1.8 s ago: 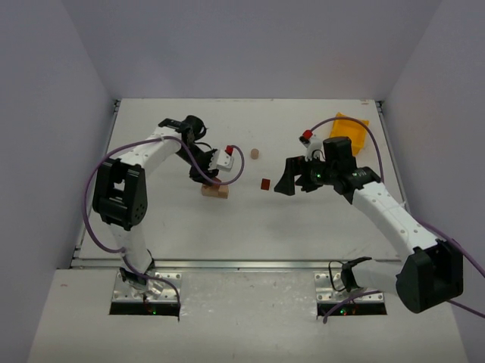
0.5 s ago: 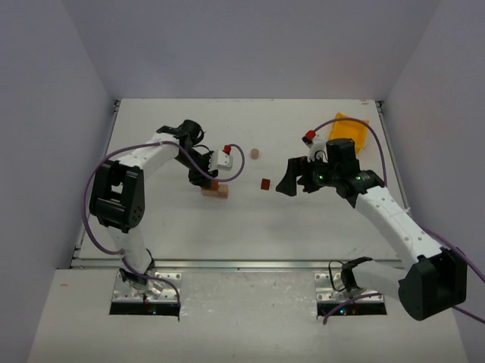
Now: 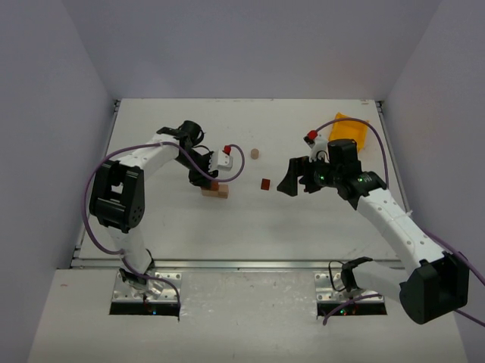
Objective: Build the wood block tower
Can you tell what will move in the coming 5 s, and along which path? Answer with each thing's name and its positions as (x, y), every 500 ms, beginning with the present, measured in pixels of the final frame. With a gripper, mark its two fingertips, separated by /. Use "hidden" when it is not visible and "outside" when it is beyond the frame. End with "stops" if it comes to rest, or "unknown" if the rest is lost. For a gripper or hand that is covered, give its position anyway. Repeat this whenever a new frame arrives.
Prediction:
robot's left gripper: (212, 180)/(211, 186) (212, 181)/(211, 186) (212, 181)/(211, 186) (212, 182)/(211, 187) (213, 182)/(212, 188) (213, 181)/(212, 189) (214, 178)/(212, 192) (217, 160)/(215, 184) (202, 74)/(225, 87) (174, 147)/(190, 143) (185, 178)/(185, 178)

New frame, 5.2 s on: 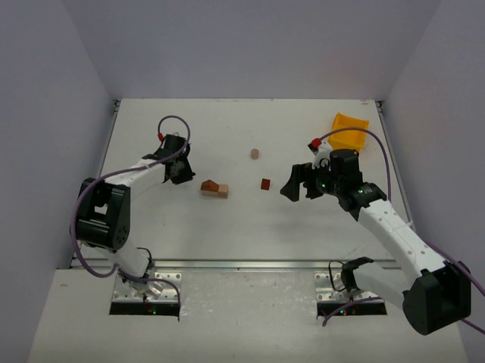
robot's left gripper: (190, 178)/(190, 178) (196, 181)/(196, 181) (197, 183)/(197, 183) (198, 185)/(198, 185) (200, 185)/(200, 185) (195, 184)/(195, 184) (163, 159)/(188, 149) (151, 159)/(177, 147) stops
robot's right gripper: (281, 190)/(301, 186) (281, 190)/(301, 186) (283, 190)/(303, 186) (284, 190)/(304, 186) (284, 190)/(305, 186) (284, 191)/(305, 187) (267, 176)/(288, 171) (241, 156)/(262, 147) (248, 156)/(260, 150) (251, 154)/(259, 150) (251, 153)/(255, 151)

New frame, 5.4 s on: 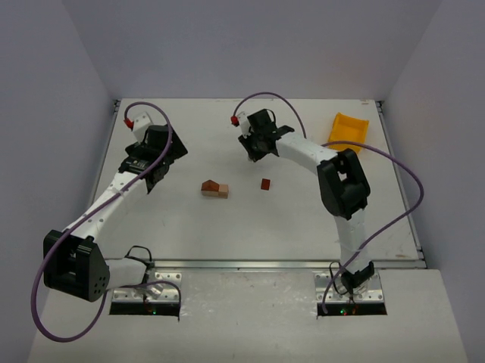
light wood cylinder: (252, 157) (242, 160) (238, 162) hidden hidden hidden hidden (290, 213) (291, 218) stops
robot's right gripper: (251, 156)/(254, 154) (240, 167)/(241, 166) (229, 161)/(242, 149) (232, 169)/(238, 157) (239, 168)/(242, 163) (258, 178)/(260, 173) (287, 198)/(289, 193) (291, 221)/(293, 215) (294, 224)/(297, 218) (294, 226)/(299, 213) (287, 216)/(294, 200)

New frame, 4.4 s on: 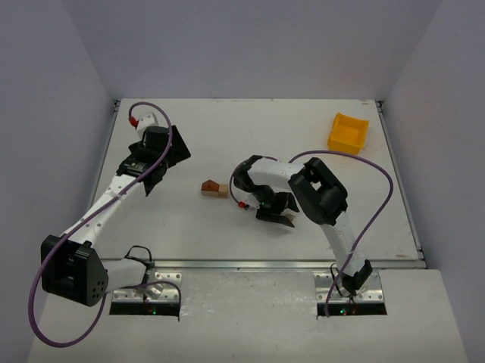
light wood cylinder: (289, 219) (290, 220) (290, 221) hidden hidden hidden (255, 191) (225, 185) stops
robot's right gripper: (293, 226)/(299, 214) (290, 219)/(296, 204) (285, 221)/(298, 210) (284, 224)/(295, 218) (284, 226)/(294, 221) (286, 224)/(291, 221) (259, 196)/(264, 192) (225, 181)/(229, 177) (225, 184)/(228, 179) stops

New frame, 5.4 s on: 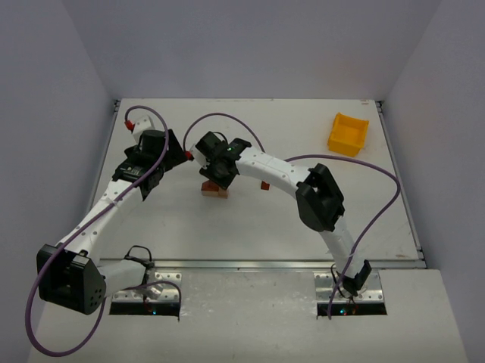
robot's right gripper: (222, 187)/(226, 182) (222, 187)/(225, 183) (222, 188)/(226, 183) (222, 188)/(226, 183) (222, 188)/(226, 183) (222, 188)/(225, 184) (220, 191)/(227, 181) (219, 196)/(233, 177) (238, 174)/(262, 159) (256, 184)/(281, 181) (257, 180)/(276, 180)

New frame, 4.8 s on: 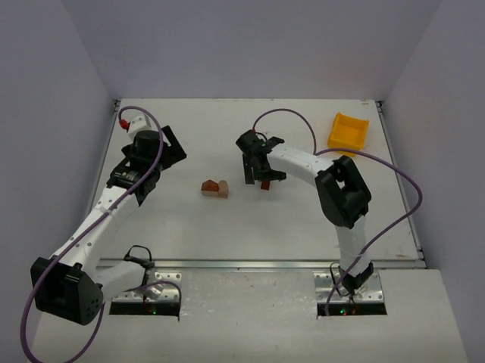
small red-brown wedge block: (265, 185) (265, 185) (264, 184) (254, 197) (253, 206) (254, 206) (254, 204) (255, 202) (255, 200) (256, 190) (257, 178)
robot's left gripper: (153, 159)/(179, 148) (153, 159)/(179, 148) (153, 158)/(179, 148) (219, 167)/(230, 183) (250, 194)/(249, 215) (252, 191)/(253, 199) (251, 195)/(251, 206) (253, 198)/(253, 205) (253, 199)/(253, 204) (253, 191)/(254, 196) (258, 160)/(259, 167)
robot's right gripper: (255, 181)/(278, 180) (260, 182)/(271, 182) (261, 181)/(267, 181) (248, 194)/(251, 191) (254, 207)/(254, 202) (253, 206)/(254, 202) (254, 203)/(254, 198) (254, 202)/(255, 197) (254, 202)/(254, 197) (255, 198)/(260, 187) (270, 190)/(285, 174)

